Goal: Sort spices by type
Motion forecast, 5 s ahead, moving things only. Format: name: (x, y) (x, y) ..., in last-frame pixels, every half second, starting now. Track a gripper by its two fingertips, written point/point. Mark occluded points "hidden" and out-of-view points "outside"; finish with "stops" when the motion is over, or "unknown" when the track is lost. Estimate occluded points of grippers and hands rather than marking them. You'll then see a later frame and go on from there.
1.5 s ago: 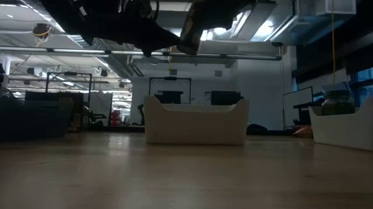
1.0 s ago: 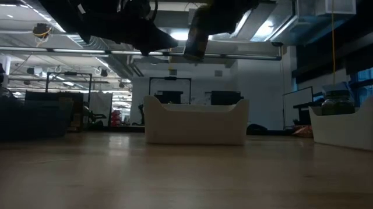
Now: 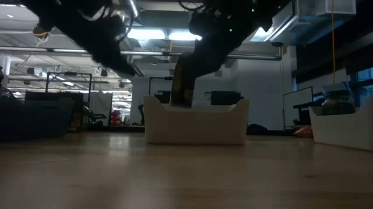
spice jar with yellow lid: (184, 80) (178, 90) (172, 101) (170, 105) (169, 106) (167, 108) (163, 111) stops
robot's left gripper: (135, 75)/(135, 75) (134, 105)/(134, 104) (138, 110)/(139, 110) stops
robot's right gripper: (182, 76)/(185, 80) (170, 93)/(175, 95) (167, 100)/(172, 102) (165, 104)/(170, 106) (165, 105)/(170, 106) (166, 107)/(172, 108) (169, 101)/(175, 103) (183, 81)/(187, 82) (157, 77)/(158, 77) (154, 88)/(154, 88) (154, 89)/(154, 89)

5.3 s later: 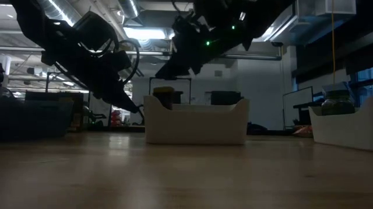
robot's left gripper: (137, 111)/(138, 111) (138, 111)/(138, 111) (138, 111)/(138, 111) (138, 111)/(138, 111) (138, 111)/(138, 111) (138, 111)/(138, 111) (138, 111)/(138, 111) (138, 111)/(138, 110) (140, 108)/(140, 108) (153, 89)/(153, 89) (155, 85)/(155, 85)
robot's right gripper: (158, 76)/(158, 76) (165, 91)/(165, 91) (169, 98)/(169, 98) (161, 84)/(161, 84) (193, 58)/(193, 58) (234, 39)/(234, 40) (245, 44)/(249, 47) outside/(279, 14) outside/(343, 4) outside outside

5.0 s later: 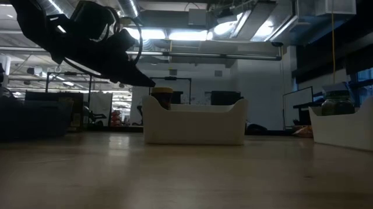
jar of green herbs: hidden hidden hidden hidden hidden hidden hidden (343, 48) (346, 60) (351, 81) (357, 101)
robot's right gripper: outside outside outside outside outside outside outside outside (347, 44)/(359, 46) (364, 58)/outside (366, 75)/outside

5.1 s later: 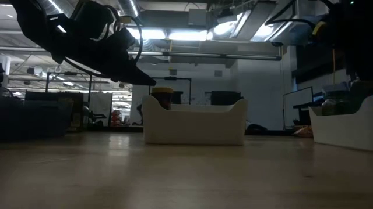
jar of green herbs: (358, 105) (356, 111) (354, 115) stops
robot's right gripper: (368, 79)/outside (359, 93)/outside (357, 98)/outside (352, 89)/(372, 87) outside outside outside outside stops

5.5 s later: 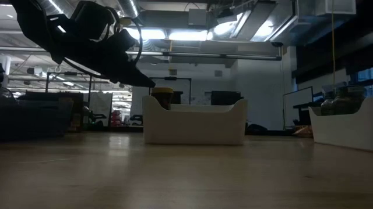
spice jar with yellow label: hidden hidden hidden hidden hidden hidden hidden hidden (258, 35) (228, 43) (212, 63)
robot's left gripper: (154, 85)/(155, 85) (154, 85)/(155, 85) (154, 85)/(155, 85) (154, 85)/(155, 85) (154, 85)/(155, 85) (154, 85)/(155, 85) (154, 85)/(155, 85) (154, 85)/(155, 85) (161, 73)/(161, 73) (178, 39)/(178, 37) (183, 45)/(183, 45)
robot's right gripper: outside outside outside outside outside outside outside outside (274, 19)/(278, 28) (236, 35)/(240, 40) (220, 54)/(223, 56)

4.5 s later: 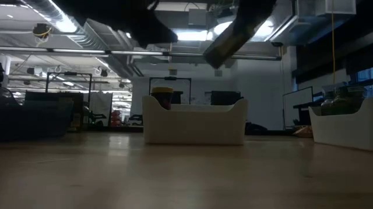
spice jar with yellow label: (228, 43) (212, 63) (205, 60) (204, 55) (206, 55) (210, 73) (214, 91) (216, 107) (215, 114) stops
robot's left gripper: (178, 39)/(178, 37) (183, 45)/(183, 45) (189, 55)/(189, 55) (188, 59)/(188, 59) (189, 60)/(189, 60) (163, 56)/(163, 56) (152, 55)/(152, 55) stops
robot's right gripper: (236, 35)/(240, 40) (220, 54)/(223, 56) (214, 51)/(217, 53) (209, 48)/(213, 50) (202, 34)/(207, 38) (203, 45)/(208, 48) (206, 78)/(210, 76) (215, 98)/(219, 95) (210, 104)/(215, 101) (210, 106)/(217, 102) (211, 91)/(217, 88)

